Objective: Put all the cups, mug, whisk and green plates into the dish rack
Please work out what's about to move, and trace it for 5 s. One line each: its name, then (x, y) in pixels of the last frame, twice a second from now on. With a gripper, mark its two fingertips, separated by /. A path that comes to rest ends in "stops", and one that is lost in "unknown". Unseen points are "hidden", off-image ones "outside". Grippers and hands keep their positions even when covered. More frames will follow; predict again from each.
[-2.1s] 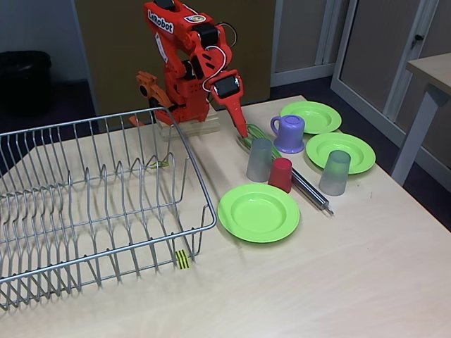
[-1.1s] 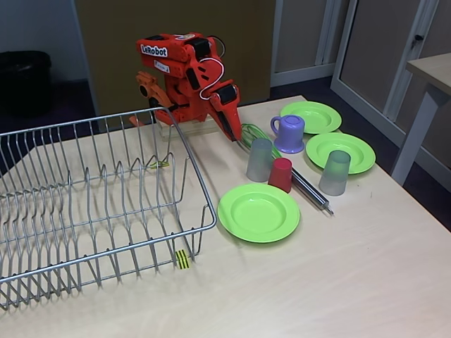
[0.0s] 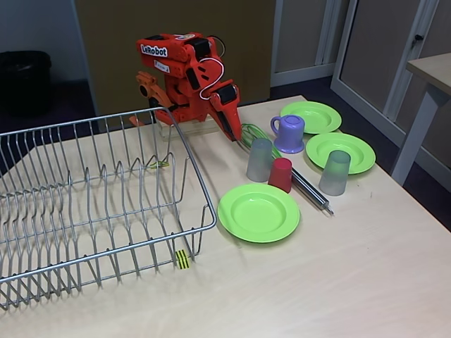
gripper: (232, 144)/(232, 144) (232, 144)/(232, 144) (232, 144)/(232, 144) (226, 146)/(226, 146) (236, 125)/(236, 125) (272, 113)/(273, 113) (312, 121)/(325, 126) (326, 141)/(346, 154) (331, 149)/(353, 165) (328, 154)/(351, 171) (333, 162)/(350, 173)

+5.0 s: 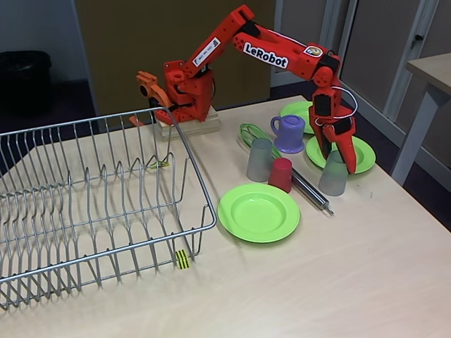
translucent grey cup: (335, 173) (340, 168) (325, 146) (222, 147) (88, 196) (62, 232) (66, 240) (72, 242) (75, 244) stops
gripper: (333, 162)/(350, 173) (340, 158)/(352, 165) (333, 133)/(347, 138) (228, 137)/(239, 141) (85, 187)/(85, 196) (66, 225)/(64, 237) (66, 226)/(65, 243) (64, 224)/(62, 247) (79, 199)/(82, 219) (201, 171)/(215, 185) (260, 126)/(262, 145)

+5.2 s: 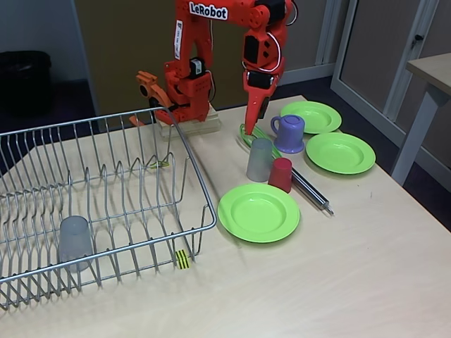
translucent grey cup: (260, 161) (260, 161) (260, 161) (259, 161) (257, 156) (254, 142) (251, 129) (186, 159) (133, 191) (127, 220) (119, 225)
gripper: (263, 118)/(251, 137) (273, 131)/(257, 149) (278, 137)/(264, 155) (273, 143)/(259, 161) (267, 152)/(258, 166) (264, 147)/(258, 156) (254, 121)/(251, 128) (179, 117)/(177, 121) (138, 181)/(134, 193) (122, 210)/(118, 224) (112, 219)/(107, 234)

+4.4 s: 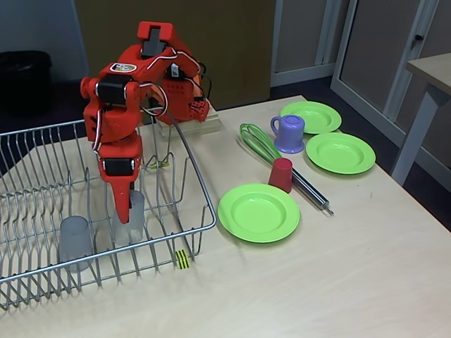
translucent grey cup: (128, 219) (121, 224) (113, 228) (107, 232) stops
gripper: (128, 205)/(124, 220) (113, 217)/(108, 232) (108, 220)/(99, 247) (105, 207)/(95, 234) (114, 184)/(107, 208) (210, 139)/(212, 158) (277, 118)/(278, 134) (301, 93)/(296, 108) (309, 107)/(300, 124) (306, 118)/(297, 137) (298, 124)/(291, 140)

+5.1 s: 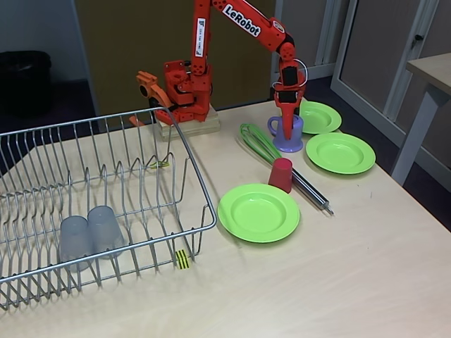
purple mug: (287, 133) (267, 124) (246, 115) (189, 127) (147, 176) (144, 212) (143, 226) (142, 229) stops
gripper: (297, 125)/(291, 139) (298, 112)/(296, 125) (275, 103)/(277, 116) (195, 111)/(196, 120) (146, 176)/(145, 193) (151, 199)/(150, 221) (149, 211)/(147, 237) (141, 210)/(136, 241) (143, 200)/(139, 231) (143, 182)/(142, 209) (205, 144)/(212, 162)

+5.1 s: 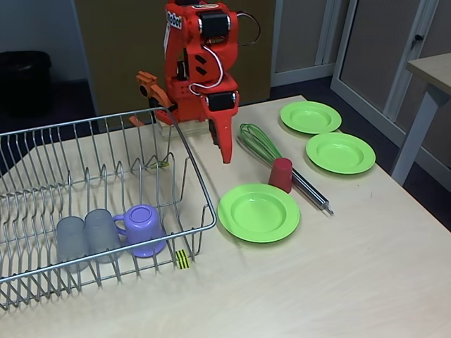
small red cup: (280, 176) (280, 176) (280, 176) (280, 176) (280, 176) (279, 177) (277, 177) (276, 177) (272, 166) (259, 146) (187, 149)
gripper: (220, 145)/(227, 165) (269, 145)/(274, 167) (290, 153)/(294, 173) (289, 158)/(292, 178) (287, 166)/(290, 179) (284, 166)/(286, 176) (282, 165)/(285, 182) (280, 165)/(282, 182) (278, 167)/(279, 177) (270, 130)/(272, 138) (190, 132)/(192, 138)

